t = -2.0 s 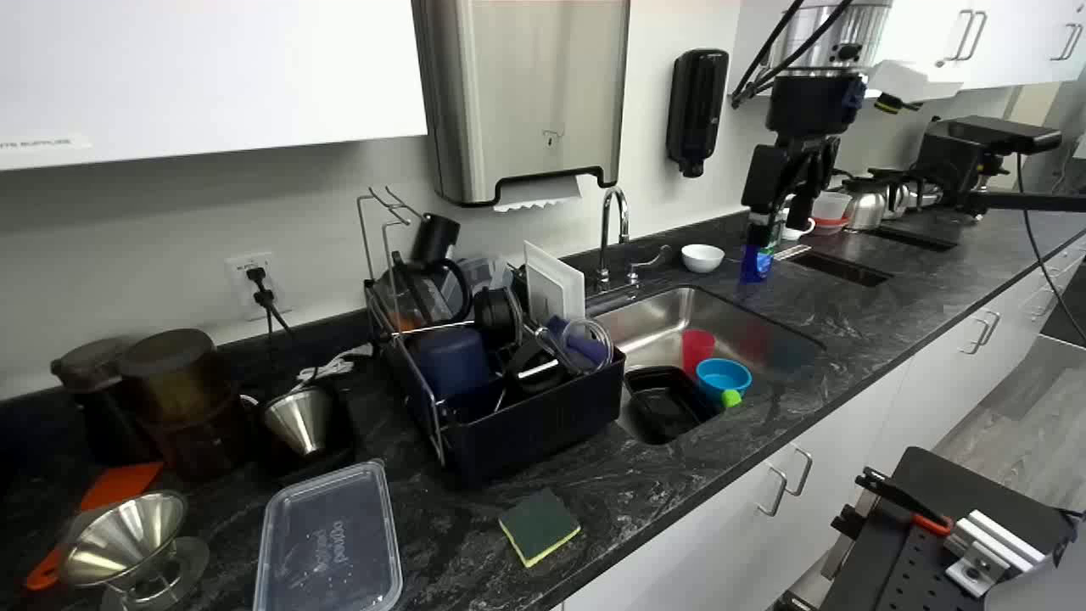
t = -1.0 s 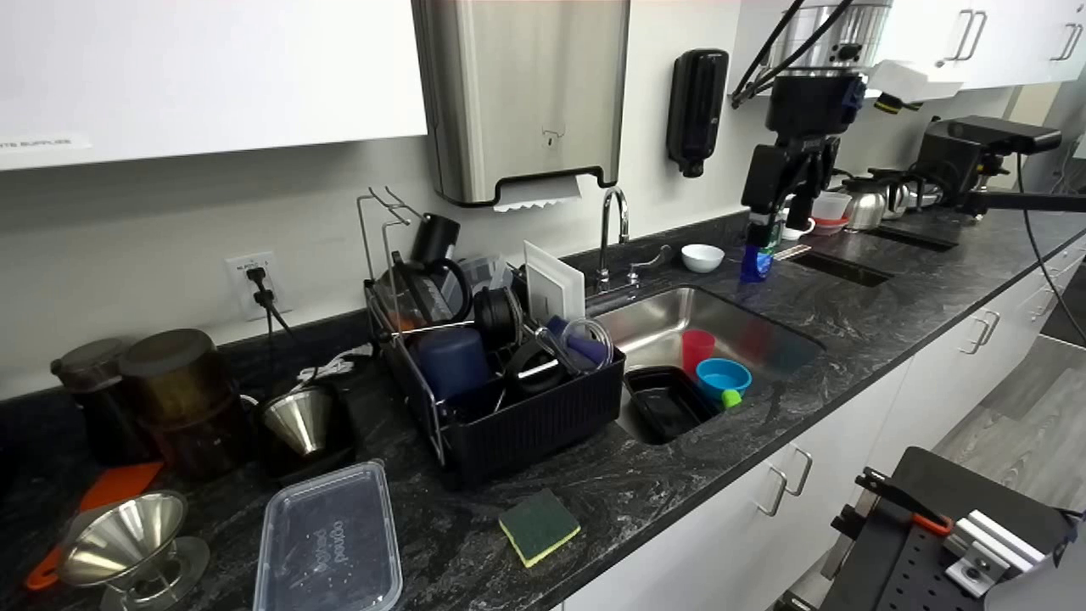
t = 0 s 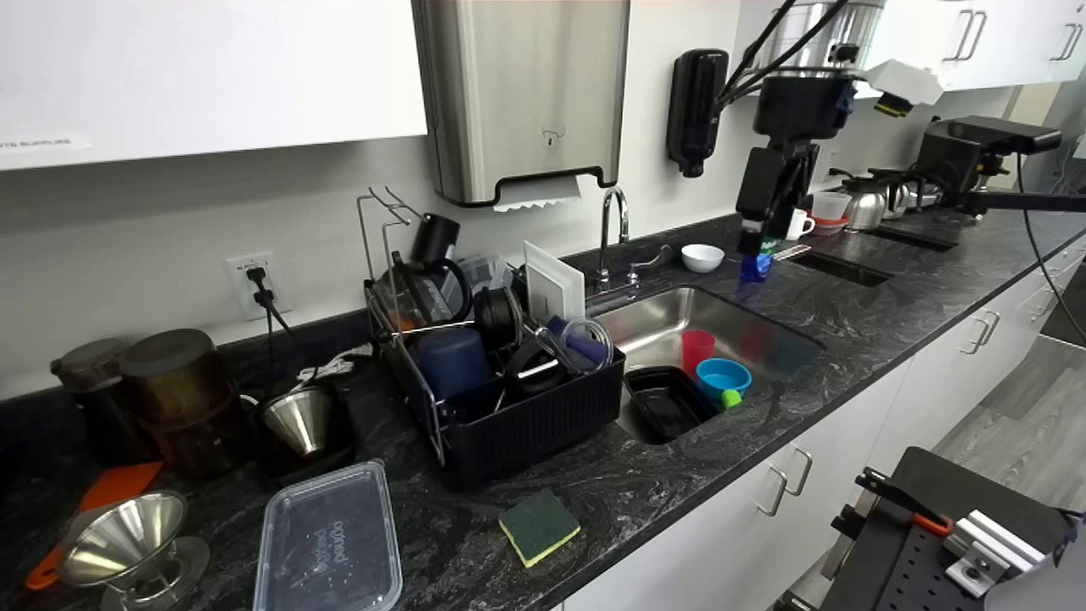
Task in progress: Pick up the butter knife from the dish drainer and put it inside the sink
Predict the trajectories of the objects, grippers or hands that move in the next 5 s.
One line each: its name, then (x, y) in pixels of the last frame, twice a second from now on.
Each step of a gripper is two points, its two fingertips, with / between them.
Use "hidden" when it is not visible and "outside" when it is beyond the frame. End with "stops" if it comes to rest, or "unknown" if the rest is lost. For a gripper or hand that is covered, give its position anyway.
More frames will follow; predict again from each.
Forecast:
gripper: (773, 235)/(748, 251) (732, 265)/(730, 284) (715, 289)/(737, 308) (714, 289)/(737, 307) (700, 293)/(732, 312) (666, 307)/(710, 332) (631, 322)/(682, 354) (590, 301)/(638, 334) (569, 314)/(614, 348) (552, 314)/(595, 347) (539, 328)/(581, 360)

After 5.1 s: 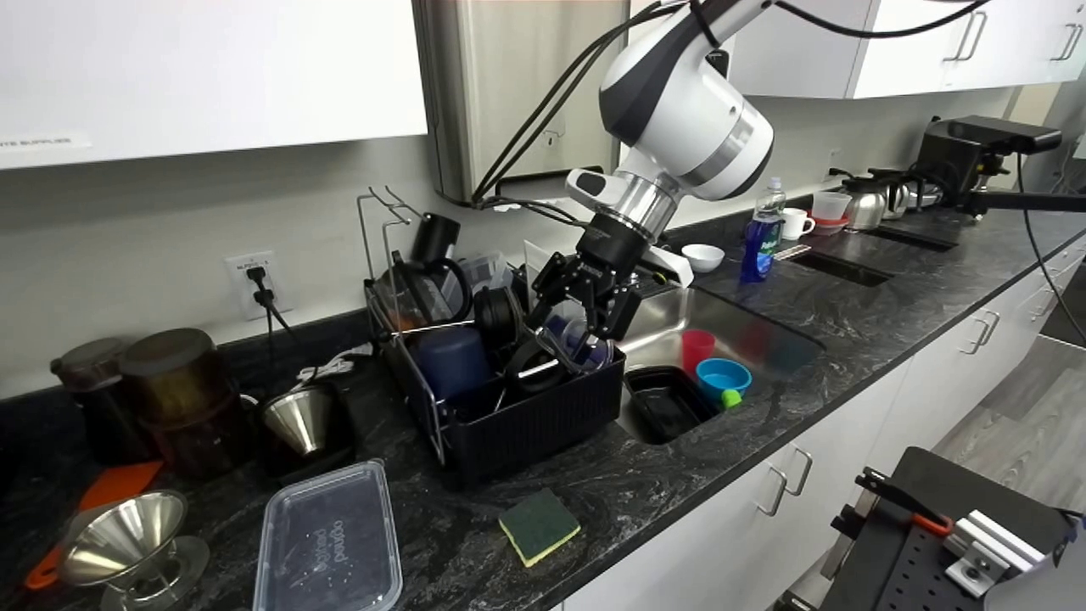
silver butter knife: (562, 355) (562, 355) (566, 355) (568, 348) (568, 337) (568, 327) (572, 304) (573, 293) (591, 274) (611, 257) (645, 267)
gripper: (535, 330)/(576, 362) (526, 339)/(566, 369) (530, 346)/(549, 362) (534, 344)/(542, 351) (535, 345)/(540, 349) (527, 313)/(531, 316) (523, 284)/(527, 288) (522, 270)/(526, 274) (534, 258)/(538, 261) (560, 245)/(564, 249) (588, 252)/(591, 255)

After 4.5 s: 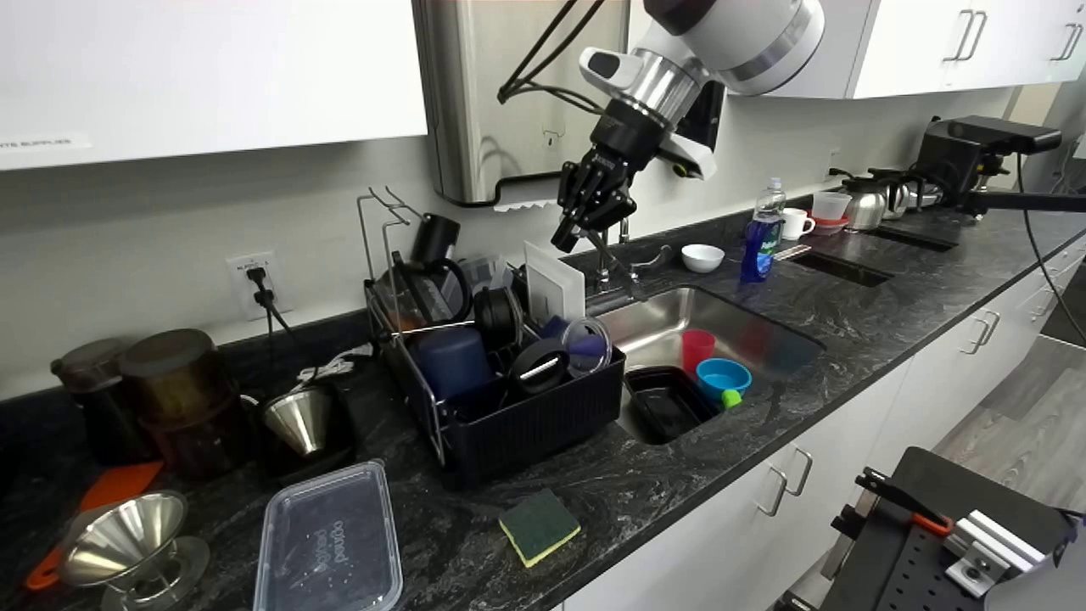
silver butter knife: (609, 256) (643, 266) (677, 276) (691, 290) (691, 303) (691, 309) (688, 318) (685, 329) (680, 330) (675, 326) (688, 324)
gripper: (559, 245)/(562, 249) (586, 251)/(589, 254) (625, 260)/(627, 262) (638, 286)/(640, 288) (648, 299)/(649, 302) (645, 301)/(646, 303) (642, 302)/(644, 305) (637, 310)/(638, 312) (625, 305)/(626, 307) (624, 298)/(624, 300) (648, 292)/(646, 293)

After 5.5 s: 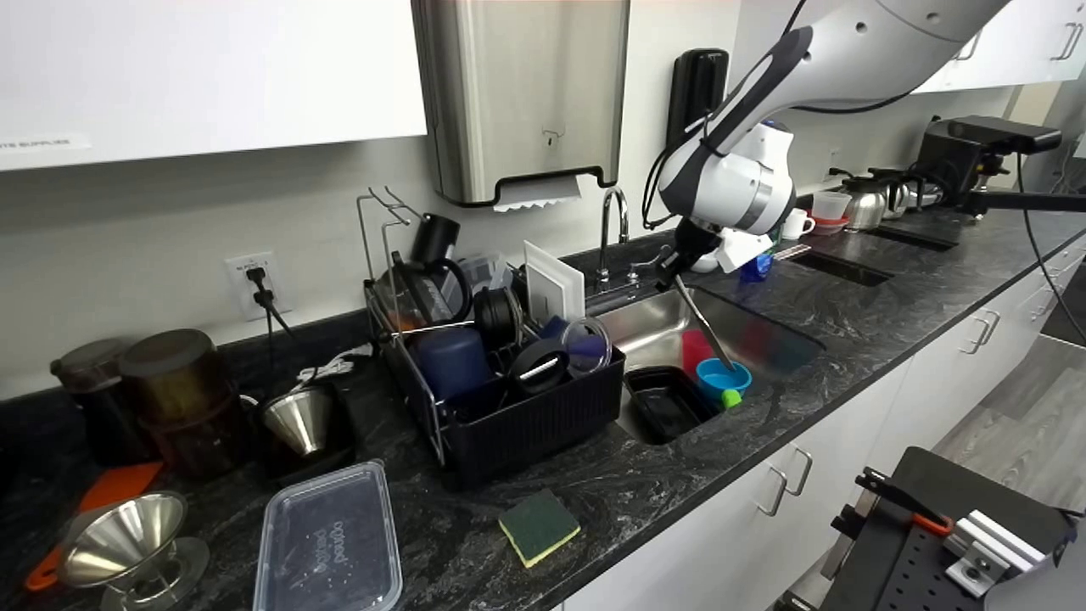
silver butter knife: (703, 322) (710, 329) (706, 326) (706, 326) (706, 326) (698, 325) (689, 330) (686, 338) (684, 343) (667, 350) (670, 363)
gripper: (664, 288)/(661, 289) (674, 291)/(671, 293) (670, 289)/(667, 290) (670, 289)/(667, 290) (670, 289)/(667, 290) (666, 287)/(663, 289) (662, 286)/(659, 287) (673, 301)/(669, 301) (672, 301)/(669, 302) (660, 307)/(656, 307) (663, 321)/(659, 322)

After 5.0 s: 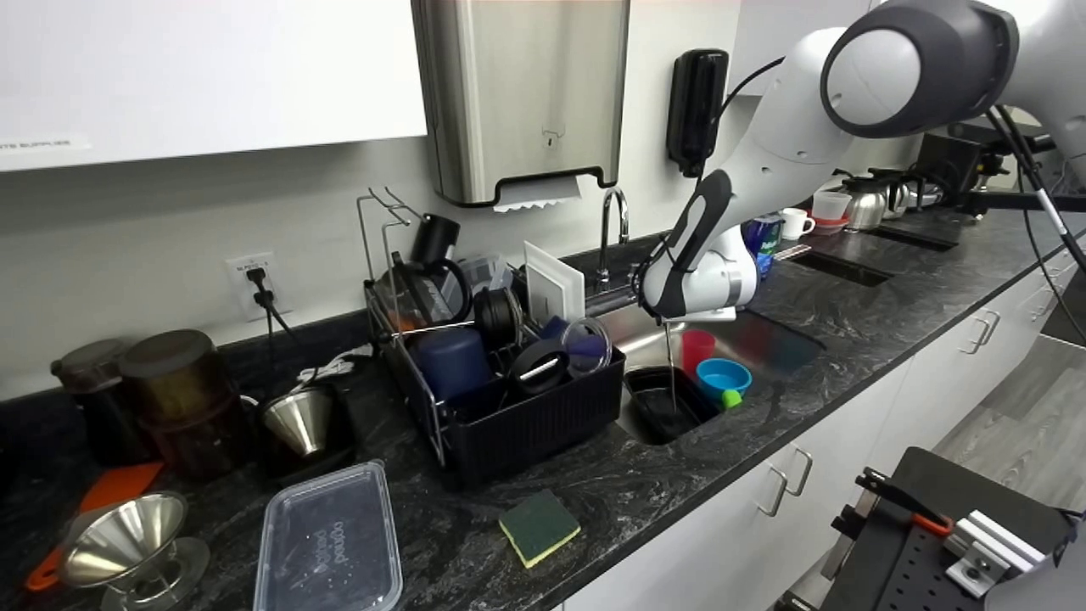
silver butter knife: (670, 363) (679, 370) (684, 376) (682, 378) (684, 381) (685, 384) (685, 384) (683, 385) stops
gripper: (663, 321)/(659, 322) (673, 328)/(669, 328) (674, 336)/(671, 336) (671, 338)/(668, 338) (671, 345)/(668, 345) (671, 347)/(667, 348) (670, 348)/(666, 348) (670, 348)/(665, 349) (680, 345)/(655, 349) (683, 340)/(648, 347) (681, 325)/(644, 331)

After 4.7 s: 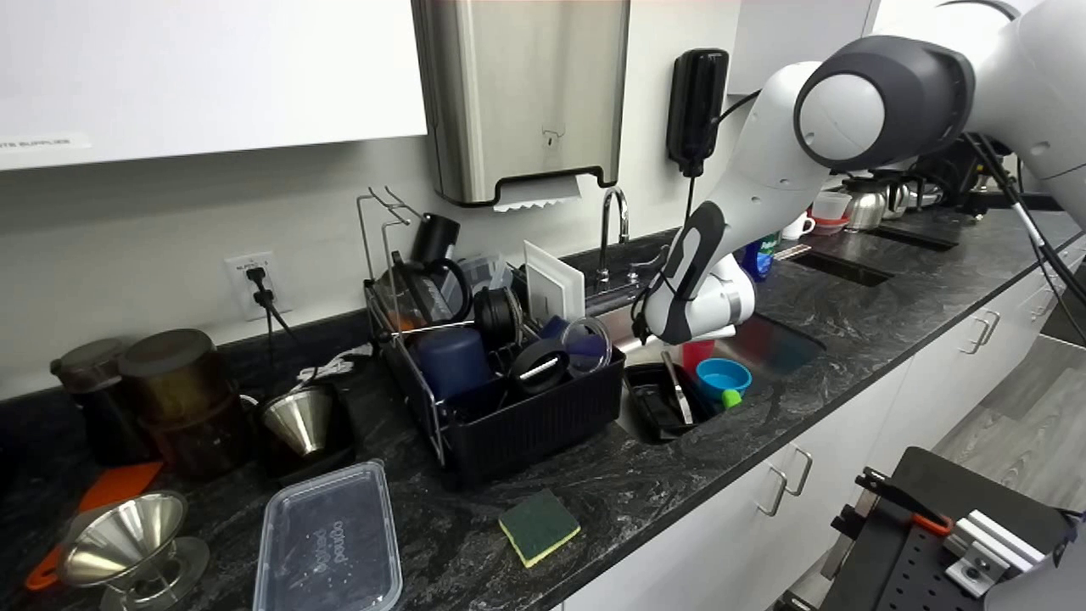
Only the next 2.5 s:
gripper: (680, 335)/(644, 341) (684, 312)/(647, 319) (694, 280)/(656, 289) (702, 253)/(663, 262) stops

